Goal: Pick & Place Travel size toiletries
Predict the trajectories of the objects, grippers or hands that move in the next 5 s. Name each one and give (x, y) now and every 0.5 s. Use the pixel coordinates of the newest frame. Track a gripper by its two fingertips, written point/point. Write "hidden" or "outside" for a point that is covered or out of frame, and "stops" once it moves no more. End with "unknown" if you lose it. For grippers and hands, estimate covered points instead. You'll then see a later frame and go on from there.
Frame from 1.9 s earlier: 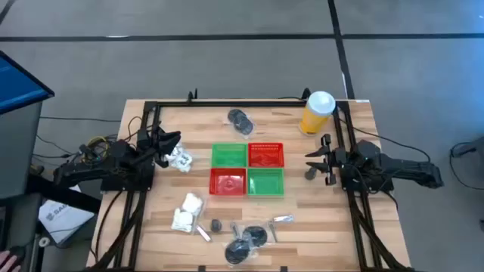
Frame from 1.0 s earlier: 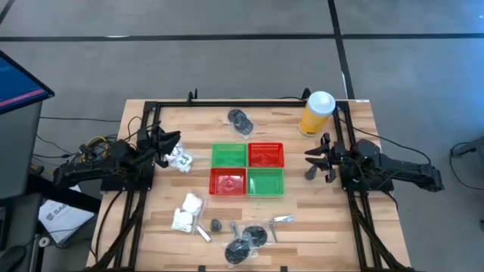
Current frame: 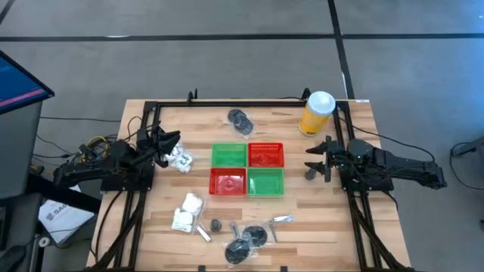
dark toiletry bottle: (312, 172) (312, 172) (312, 172) (312, 172) (312, 173) (313, 182) stops
robot's right gripper: (304, 163)/(305, 152) (303, 171)/(304, 159) (302, 172)/(303, 161) (302, 174)/(304, 163) (301, 172)/(303, 166) (301, 171)/(301, 171) (298, 175)/(298, 171) (307, 181)/(307, 177) (316, 183)/(317, 176) (319, 188)/(320, 176) (319, 187)/(320, 177)

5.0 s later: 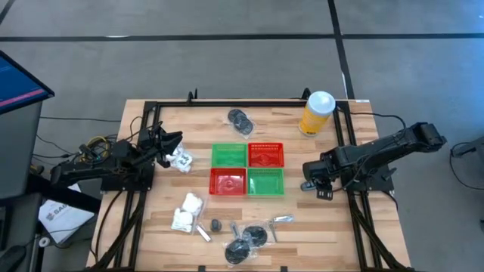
dark toiletry bottle: (314, 184) (313, 184) (312, 184) (310, 183) (303, 176) (293, 172) (282, 174) (272, 178) (262, 182) stops
robot's right gripper: (319, 187)/(320, 177) (322, 188)/(323, 178) (321, 189)/(323, 180) (317, 188)/(318, 180) (310, 185)/(311, 176) (296, 179)/(297, 170) (282, 180)/(283, 171) (271, 185)/(272, 175) (266, 188)/(267, 179) stops

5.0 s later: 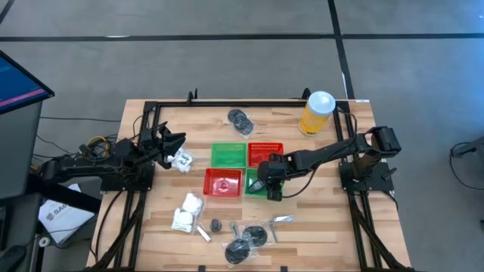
silver nail clipper: (283, 218) (283, 218) (283, 218) (283, 218) (283, 218) (282, 219) (280, 219) (278, 219) (270, 202) (263, 184) (257, 170)
robot's left gripper: (186, 134)/(187, 138) (186, 134)/(187, 138) (186, 134)/(187, 138) (186, 134)/(187, 138) (186, 134)/(187, 138) (188, 135)/(188, 138) (187, 135)/(188, 138) (187, 134)/(187, 138) (190, 138)/(190, 142) (213, 145)/(213, 149) (232, 152)/(232, 156)
robot's right gripper: (265, 185)/(265, 177) (266, 193)/(265, 186) (275, 216)/(273, 209) (280, 222)/(279, 215) (281, 222)/(280, 216) (279, 224)/(278, 218) (279, 220)/(279, 218) (278, 219)/(278, 217) (270, 203)/(270, 201) (263, 185)/(263, 183) (255, 169)/(256, 166)

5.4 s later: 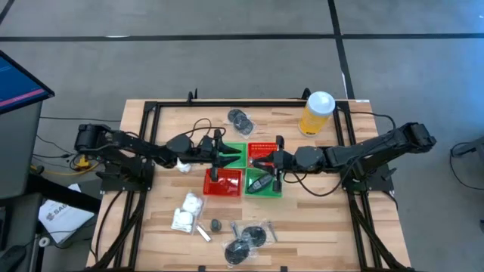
silver nail clipper: (253, 161) (251, 160) (251, 160) (251, 160) (251, 160) (251, 160) (251, 159) (241, 153) (231, 146) (230, 148) (229, 150)
robot's left gripper: (242, 153)/(242, 157) (250, 160)/(249, 165) (251, 158)/(251, 163) (251, 158)/(251, 163) (257, 157)/(256, 164) (257, 160)/(257, 163) (257, 161)/(257, 164) (256, 158)/(256, 161) (233, 143)/(234, 146) (227, 142)/(228, 144) (231, 145)/(231, 147)
robot's right gripper: (253, 164)/(253, 162) (252, 161)/(252, 159) (252, 161)/(252, 159) (252, 161)/(252, 159) (252, 162)/(252, 159) (252, 162)/(252, 160) (252, 163)/(253, 159) (255, 160)/(256, 152) stops

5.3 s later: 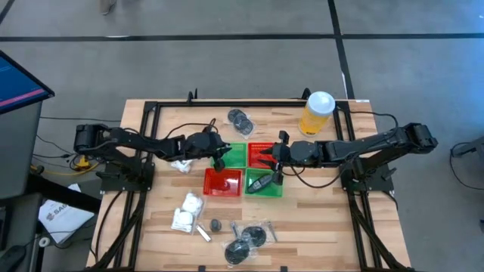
robot's left gripper: (230, 145)/(231, 148) (230, 146)/(231, 150) (229, 144)/(232, 151) (234, 157)/(235, 164) stops
robot's right gripper: (258, 160)/(259, 153) (258, 160)/(259, 153) (258, 160)/(260, 154) (261, 168)/(262, 162) (269, 207)/(269, 201) (273, 226)/(274, 221) (270, 240)/(271, 234) (270, 241)/(272, 234) (273, 236)/(275, 230) (272, 234)/(275, 228) (277, 229)/(277, 228)

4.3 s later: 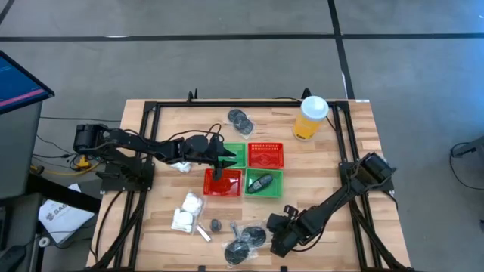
robot's left gripper: (236, 156)/(237, 163) (236, 156)/(237, 163) (236, 156)/(237, 163) (236, 156)/(237, 163) (239, 158)/(240, 165) (243, 163)/(242, 170) (243, 165)/(242, 173) (243, 168)/(242, 176) (244, 166)/(242, 175) stops
robot's right gripper: (274, 234)/(276, 229) (275, 230)/(276, 229) (280, 226)/(280, 226) (279, 216)/(279, 216) (274, 197)/(274, 196) (260, 182)/(260, 182) (252, 173)/(252, 173) (246, 168)/(246, 167) (244, 166)/(244, 166) (244, 169)/(244, 168) (244, 175)/(245, 174)

